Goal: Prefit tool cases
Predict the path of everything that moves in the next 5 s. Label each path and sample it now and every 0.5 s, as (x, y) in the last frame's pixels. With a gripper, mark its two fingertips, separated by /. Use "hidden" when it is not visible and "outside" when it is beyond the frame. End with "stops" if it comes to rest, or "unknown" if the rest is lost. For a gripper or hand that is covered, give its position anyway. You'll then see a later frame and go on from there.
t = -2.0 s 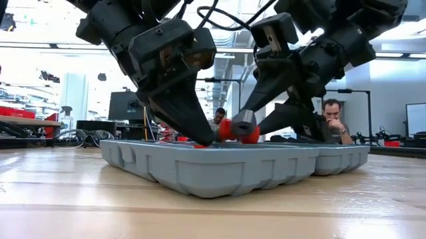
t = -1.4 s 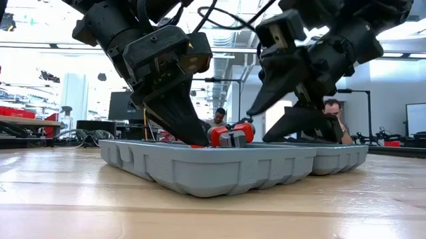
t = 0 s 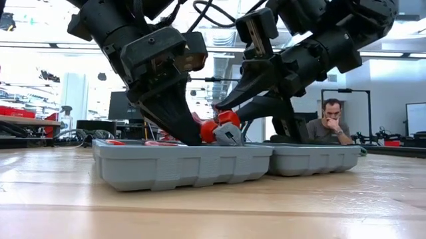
grey plastic tool case: (223, 163) (222, 163) (222, 163) (222, 163) (222, 163) (222, 163) (222, 163) (222, 163) (222, 163) (183, 169) (213, 168)
red-handled pliers: (220, 129) (208, 125) (196, 120) hidden hidden hidden hidden hidden hidden hidden hidden
left gripper: (194, 146)/(200, 143) (181, 136)/(187, 133) (168, 127)/(174, 123) (163, 127)/(169, 122) (159, 128)/(166, 123) (156, 122)/(162, 118) (158, 122)/(162, 119) (147, 145)/(153, 142) (145, 148)/(153, 145) (106, 151)/(118, 149) (133, 124)/(140, 119)
right gripper: (215, 107)/(232, 118) (207, 104)/(220, 113) (200, 101)/(208, 109) (197, 114)/(203, 118) (181, 129)/(187, 129) (215, 78)/(220, 88) (286, 69)/(292, 75) (354, 112)/(361, 112) (362, 149)/(370, 153) (324, 153)/(330, 157) (288, 128)/(293, 131)

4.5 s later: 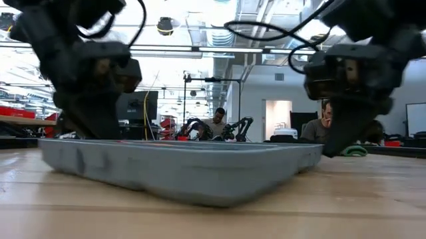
grey plastic tool case: (183, 169) (213, 168) (221, 167) (221, 167) (221, 167) (221, 167) (221, 167) (221, 167) (226, 168) (235, 176) (246, 173)
left gripper: (106, 151)/(118, 149) (133, 124)/(140, 119) (150, 123)/(157, 118) (164, 131)/(172, 124) (159, 133)/(170, 123) (146, 136)/(161, 120) (139, 141)/(152, 124) (138, 145)/(150, 132) (141, 151)/(154, 143) (154, 154)/(167, 147) (156, 154)/(170, 147)
right gripper: (324, 153)/(330, 157) (288, 128)/(293, 131) (258, 122)/(263, 128) (229, 119)/(234, 129) (224, 123)/(228, 131) (222, 121)/(225, 130) (221, 119)/(224, 129) (222, 126)/(225, 133) (226, 132)/(230, 137) (236, 136)/(242, 141) (242, 127)/(248, 134)

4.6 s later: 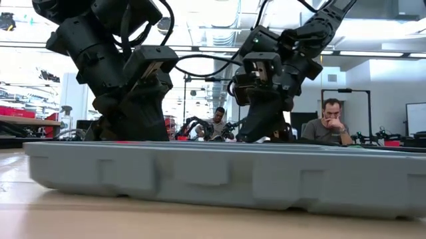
grey plastic tool case: (236, 177) (248, 172) (260, 168) (266, 166) (269, 165) (271, 165) (274, 165) (278, 167) (283, 167) (290, 166) (298, 163)
left gripper: (156, 154)/(170, 147) (156, 154)/(170, 147) (156, 154)/(170, 147) (158, 154)/(172, 147) (161, 154)/(177, 145) (163, 155)/(178, 145) (167, 155)/(183, 145) (171, 156)/(190, 145) (174, 156)/(195, 145) stops
right gripper: (238, 137)/(244, 142) (244, 124)/(248, 131) (245, 119)/(249, 128) (236, 139)/(242, 144) (234, 138)/(240, 143) (226, 135)/(233, 142) (231, 137)/(239, 144) (246, 142)/(253, 146) (255, 145)/(262, 147) (255, 146)/(262, 148) (252, 147)/(258, 149)

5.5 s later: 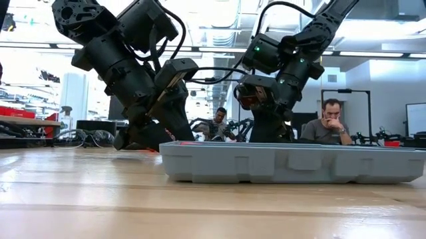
grey plastic tool case: (293, 163) (295, 163) (297, 163) (297, 162) (299, 162) (286, 162) (237, 165) (225, 166) stops
left gripper: (175, 155)/(195, 144) (180, 154)/(201, 143) (184, 153)/(205, 142) (183, 154)/(204, 142) (183, 154)/(204, 142) (185, 152)/(199, 144) (194, 136)/(201, 131) (208, 124)/(215, 119) (222, 136)/(230, 131) (222, 145)/(231, 141) (221, 146)/(228, 144)
right gripper: (248, 147)/(255, 149) (255, 143)/(260, 145) (258, 141)/(264, 143) (249, 145)/(255, 147) (230, 131)/(235, 135) (246, 119)/(251, 123) (260, 131)/(265, 137) (261, 136)/(266, 143) (267, 125)/(272, 133) (273, 123)/(278, 131) (276, 124)/(281, 132)

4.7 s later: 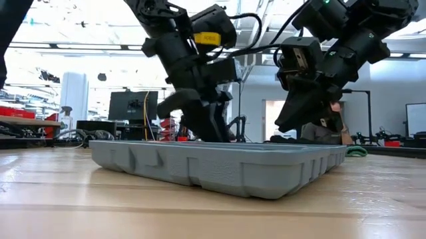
grey plastic tool case: (222, 166) (222, 167) (223, 165) (223, 165) (223, 165) (223, 165) (223, 165) (223, 165) (223, 165) (229, 166) (257, 170)
small black tool: hidden hidden (223, 108) (206, 116) (192, 121) hidden hidden hidden hidden hidden hidden
left gripper: (220, 147)/(230, 145) (222, 145)/(228, 143) (222, 110)/(227, 106) (203, 117)/(208, 114) (191, 122)/(196, 119) (204, 117)/(208, 114) (210, 109)/(214, 106) (200, 111)/(204, 107) (181, 128)/(187, 124) (162, 148)/(171, 144) (154, 155)/(168, 150)
right gripper: (275, 123)/(280, 131) (276, 124)/(282, 133) (274, 123)/(279, 131) (274, 122)/(279, 130) (273, 125)/(278, 132) (268, 140)/(274, 142) (255, 145)/(262, 147) (251, 142)/(257, 144) (290, 139)/(297, 141) (331, 140)/(339, 143) (329, 155)/(342, 157)

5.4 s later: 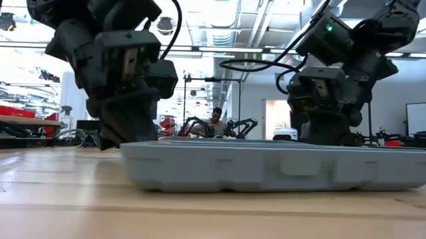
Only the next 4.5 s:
grey plastic tool case: (278, 166) (282, 167) (284, 168) (286, 168) (290, 168) (294, 169) (297, 169) (298, 170) (304, 171) (306, 171)
left gripper: (143, 159)/(160, 153) (164, 132)/(173, 127) (176, 126)/(182, 121) (179, 134)/(185, 130) (179, 142)/(186, 139) (179, 148)/(187, 144) (181, 148)/(188, 145) (183, 149)/(191, 145) (189, 149)/(198, 145) (194, 148)/(202, 144)
right gripper: (308, 149)/(318, 152) (281, 119)/(287, 124) (254, 122)/(260, 127) (241, 136)/(247, 140) (237, 140)/(243, 144) (236, 143)/(243, 146) (239, 145)/(246, 147) (233, 145)/(240, 148) (226, 141)/(234, 146) (223, 135)/(230, 142)

